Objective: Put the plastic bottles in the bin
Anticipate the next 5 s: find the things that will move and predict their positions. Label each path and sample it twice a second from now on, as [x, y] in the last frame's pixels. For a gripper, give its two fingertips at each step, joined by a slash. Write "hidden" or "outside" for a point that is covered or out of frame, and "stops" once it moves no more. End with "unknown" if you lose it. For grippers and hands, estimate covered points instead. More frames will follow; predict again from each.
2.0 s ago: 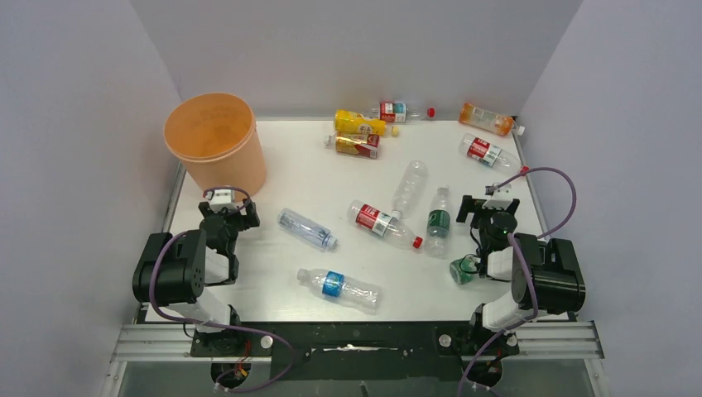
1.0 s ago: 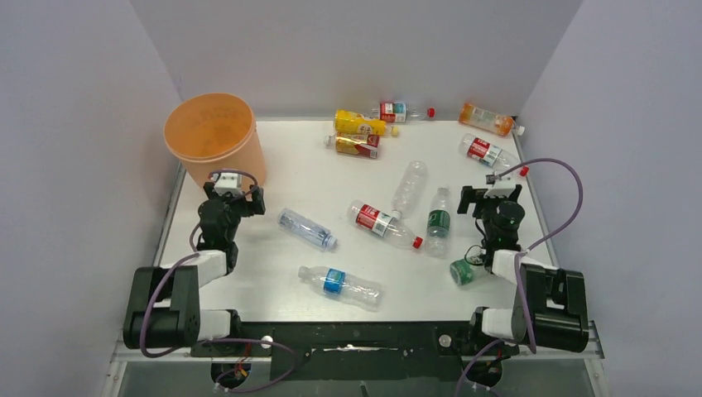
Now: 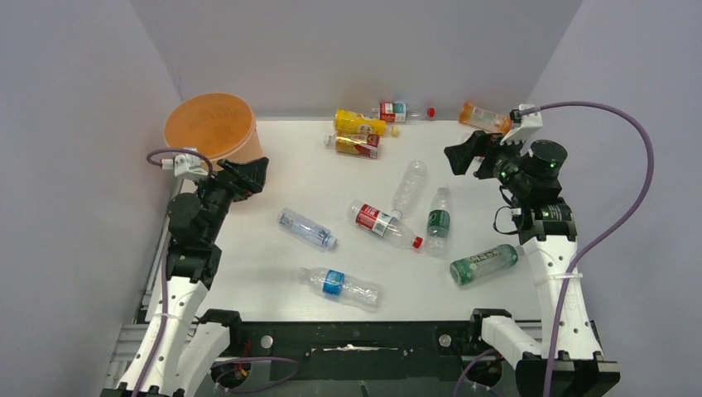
clear bottle with red label and red cap: [385, 225] [385, 225] [385, 225] [385, 225] [385, 225] [385, 225] [385, 225] [384, 224] [377, 219] [376, 209] [368, 194]
robot's left gripper: [244, 164]/[265, 157] [270, 175]/[286, 168] [278, 181]/[292, 173] [275, 191]/[289, 183] [276, 191]/[292, 179] [275, 179]/[293, 165] [309, 201]/[331, 191] [312, 211]/[335, 203] [316, 216]/[338, 209] [322, 210]/[343, 202] [329, 208]/[345, 196]
robot's right gripper: [446, 149]/[478, 147] [423, 188]/[446, 188] [421, 180]/[442, 181] [417, 189]/[437, 192] [387, 210]/[414, 203] [395, 228]/[424, 218] [393, 233]/[420, 223] [383, 240]/[408, 230] [384, 249]/[397, 243] [385, 242]/[396, 237] [377, 225]/[388, 220]

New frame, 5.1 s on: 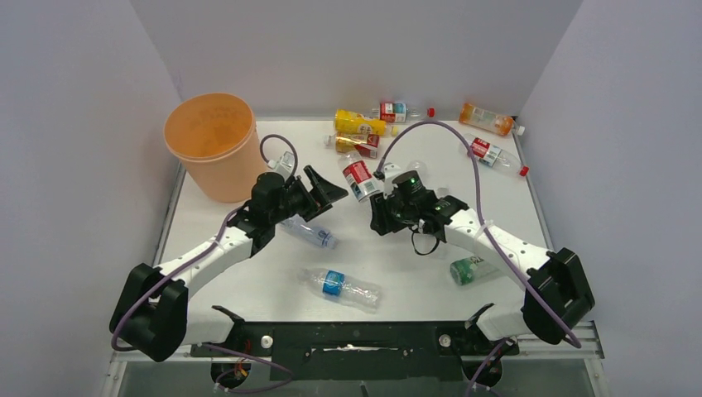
clear bottle with red label and red cap: [365, 190] [353, 195] [345, 200] [335, 189] [293, 142] [245, 121] [199, 121] [232, 138] [219, 148] stops
robot's left gripper: [331, 204]/[347, 191] [335, 198]/[349, 186] [335, 195]/[346, 187] [329, 183]/[341, 175] [277, 127]/[291, 118] [209, 92]/[222, 81] [172, 108]/[187, 95] [171, 117]/[194, 98] [214, 124]/[239, 108] [276, 208]/[299, 197] [277, 208]/[299, 197]
robot's right gripper: [373, 226]/[383, 221] [355, 237]/[364, 230] [352, 239]/[362, 232] [348, 236]/[374, 218] [359, 238]/[386, 221] [363, 250]/[390, 235] [369, 240]/[400, 230] [368, 256]/[397, 244] [350, 293]/[374, 272] [352, 317]/[372, 291] [356, 314]/[367, 300]

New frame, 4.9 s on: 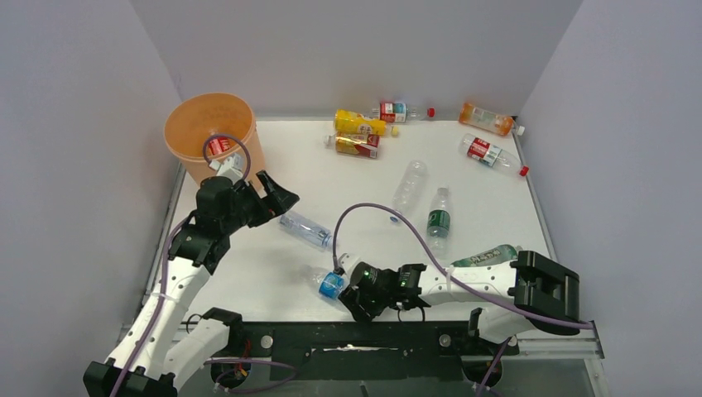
clear bottle with bright blue label: [338, 290] [336, 264] [333, 239] [328, 219] [328, 205] [327, 207] [324, 198] [303, 170] [248, 133] [198, 122] [198, 127]
robot's left gripper: [275, 207]/[297, 196] [288, 210]/[308, 198] [298, 209]/[312, 195] [300, 202]/[314, 188] [307, 200]/[322, 186] [318, 198]/[328, 190] [317, 197]/[326, 191] [292, 157]/[303, 151] [229, 114]/[239, 105] [173, 113]/[181, 102] [174, 120]/[187, 103]
robot's right gripper: [356, 316]/[369, 300] [351, 299]/[365, 285] [345, 279]/[361, 268] [337, 257]/[355, 246] [339, 240]/[356, 231] [335, 243]/[351, 232] [331, 243]/[359, 224] [349, 251]/[377, 233] [355, 257]/[382, 240] [359, 262]/[387, 247] [357, 263]/[385, 248]

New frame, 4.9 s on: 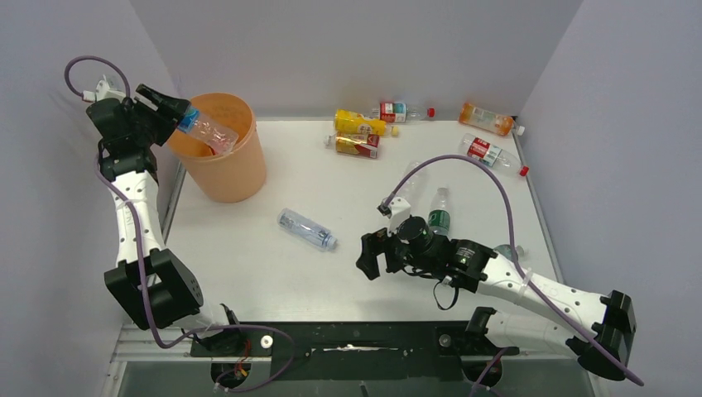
clear bottle with bright blue label: [199, 124] [195, 144] [200, 151] [200, 151] hidden hidden hidden hidden hidden hidden hidden
slim pale blue bottle: [306, 229] [306, 229] [306, 229] [306, 229] [306, 229] [306, 229] [306, 229] [306, 229] [306, 229] [306, 229] [310, 213]
robot's left gripper: [174, 119]/[187, 102] [174, 125]/[190, 105] [175, 122]/[191, 103] [211, 124]/[232, 109] [220, 144]/[242, 128] [222, 145]/[243, 129] [222, 146]/[244, 130] [223, 147]/[245, 131] [224, 147]/[246, 131] [224, 147]/[246, 131] [228, 149]/[251, 134]
robot's right gripper: [357, 263]/[385, 248] [353, 265]/[381, 250] [347, 268]/[374, 252] [333, 256]/[356, 237] [328, 248]/[346, 229] [324, 245]/[337, 225] [329, 250]/[340, 232] [329, 246]/[338, 230] [329, 248]/[336, 234] [330, 246]/[335, 238] [335, 239]/[342, 231]

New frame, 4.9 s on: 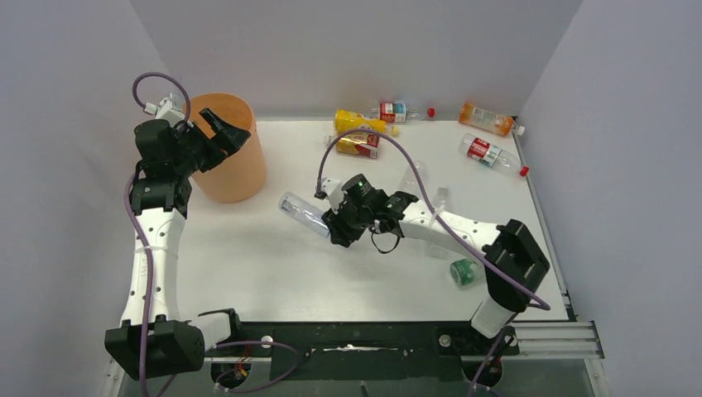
slim pale blue bottle: [308, 216] [323, 193] [328, 183] [328, 179] [326, 180] [325, 179] [322, 174] [304, 152] [247, 113] [217, 112] [218, 131]
robot's left gripper: [225, 148]/[248, 132] [266, 165]/[285, 152] [299, 173]/[318, 161] [308, 176]/[327, 165] [312, 173]/[325, 166] [311, 174]/[323, 167] [308, 167]/[321, 161] [288, 142]/[303, 136] [218, 102]/[233, 92] [179, 102]/[193, 90] [180, 121]/[202, 102]
robot's right gripper: [334, 239]/[340, 231] [344, 224]/[352, 216] [345, 216]/[353, 209] [342, 211]/[351, 204] [341, 211]/[350, 204] [335, 220]/[354, 205] [333, 222]/[357, 202] [341, 227]/[367, 206] [349, 238]/[375, 217] [350, 244]/[375, 224] [356, 240]/[384, 223]

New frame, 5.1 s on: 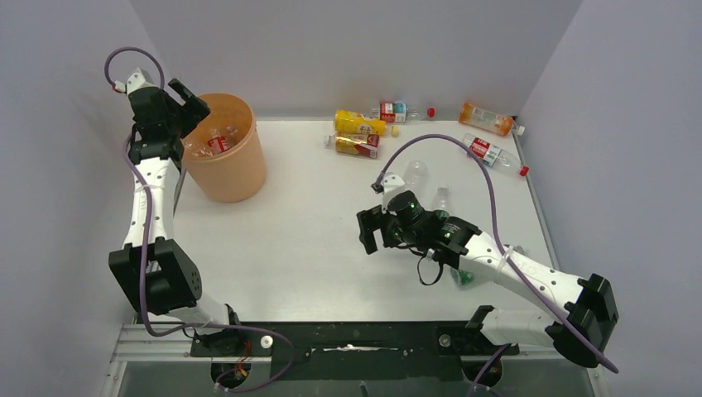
robot's left gripper: [181, 124]/[204, 104] [217, 137]/[238, 119] [262, 162]/[287, 150] [265, 174]/[291, 162] [268, 179]/[295, 168] [272, 183]/[299, 172] [298, 189]/[325, 182] [323, 195]/[348, 192] [329, 192]/[353, 191] [332, 195]/[356, 194] [329, 199]/[353, 198]
robot's right gripper: [361, 237]/[391, 222] [397, 223]/[432, 224] [402, 246]/[437, 250] [399, 264]/[433, 265] [392, 259]/[425, 259] [384, 258]/[417, 256] [414, 233]/[448, 243] [460, 229]/[488, 253] [472, 239]/[494, 267] [460, 257]/[480, 283] [458, 260]/[473, 279]

